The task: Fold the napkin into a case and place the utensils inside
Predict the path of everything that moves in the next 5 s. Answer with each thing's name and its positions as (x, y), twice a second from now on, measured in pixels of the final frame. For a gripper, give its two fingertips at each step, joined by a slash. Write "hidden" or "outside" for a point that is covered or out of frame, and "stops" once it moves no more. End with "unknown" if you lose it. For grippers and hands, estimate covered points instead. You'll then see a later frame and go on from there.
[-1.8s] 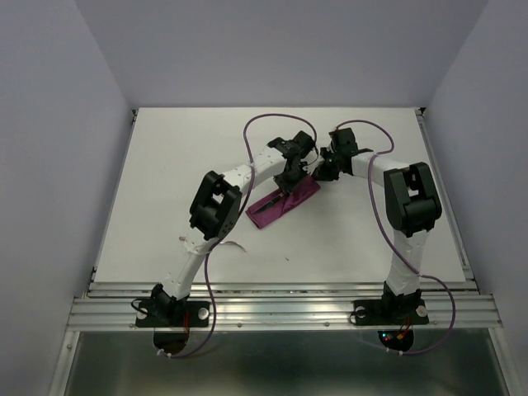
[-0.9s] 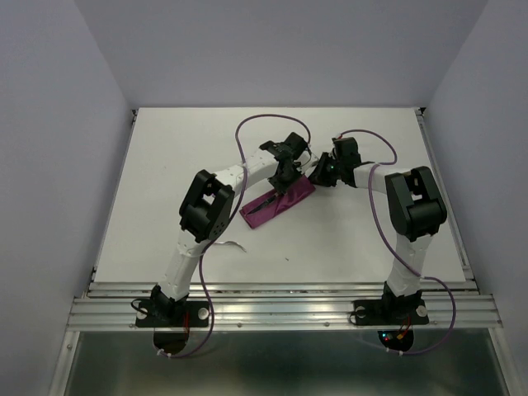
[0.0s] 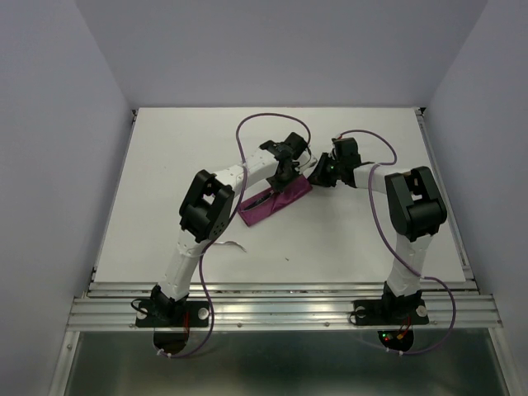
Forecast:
silver fork: (213, 243) (213, 243) (213, 243) (213, 243) (213, 243) (213, 243) (213, 240) (211, 226) (206, 211) (201, 199) (202, 199)
robot's left gripper: (276, 190)/(276, 190) (275, 187)/(277, 190) (272, 181)/(280, 189) (255, 168)/(275, 185) (196, 208)/(223, 203) (205, 243)/(224, 224) (206, 243)/(221, 222) (210, 228)/(210, 228) (199, 190)/(199, 190) (199, 180)/(217, 179) (193, 203)/(210, 198)
robot's right gripper: (306, 181)/(307, 181) (306, 181)/(308, 182) (307, 180)/(310, 181) (315, 170)/(328, 175) (327, 169)/(344, 173) (322, 174)/(339, 178) (320, 174)/(337, 178) stops

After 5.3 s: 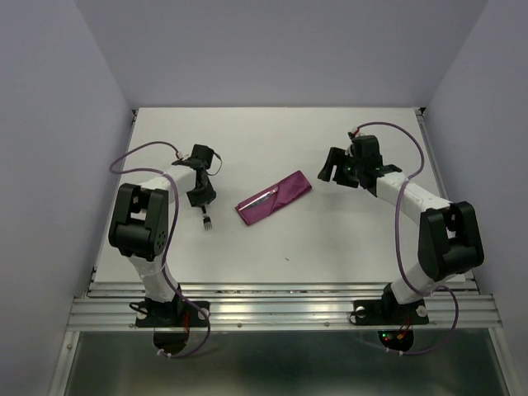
silver fork: (202, 199) (204, 194) (229, 198) (248, 202) (253, 208) (254, 207) (257, 205) (259, 203) (266, 198) (269, 197) (271, 196)
robot's left gripper: (200, 205)/(208, 202) (204, 196)/(204, 196) (227, 182)/(227, 182) (252, 200)/(252, 200) (256, 208)/(257, 208) (260, 205)/(260, 205) (257, 209)/(258, 209) (262, 204)/(263, 205) (266, 201)/(266, 202) (270, 201)/(271, 202) (273, 200)/(274, 200)
robot's right gripper: (318, 176)/(335, 180) (318, 176)/(334, 180) (308, 187)/(313, 188) (301, 188)/(302, 189) (302, 178)/(306, 179) (319, 168)/(324, 170) (311, 165)/(314, 166) (301, 167)/(304, 168) (296, 169)/(300, 170) stops

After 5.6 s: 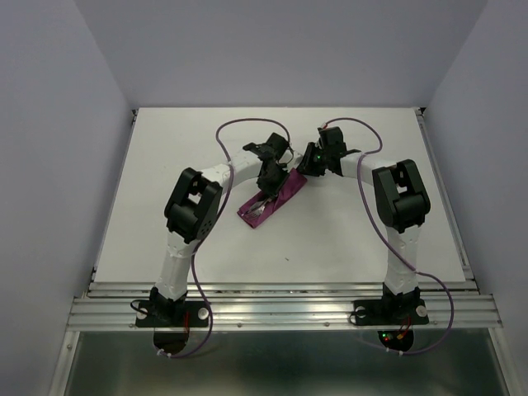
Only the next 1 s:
robot's left gripper: (274, 197)/(276, 199) (270, 195)/(278, 201) (265, 186)/(277, 194)
robot's right gripper: (296, 171)/(299, 173) (295, 172)/(298, 173) (300, 172)/(311, 175)

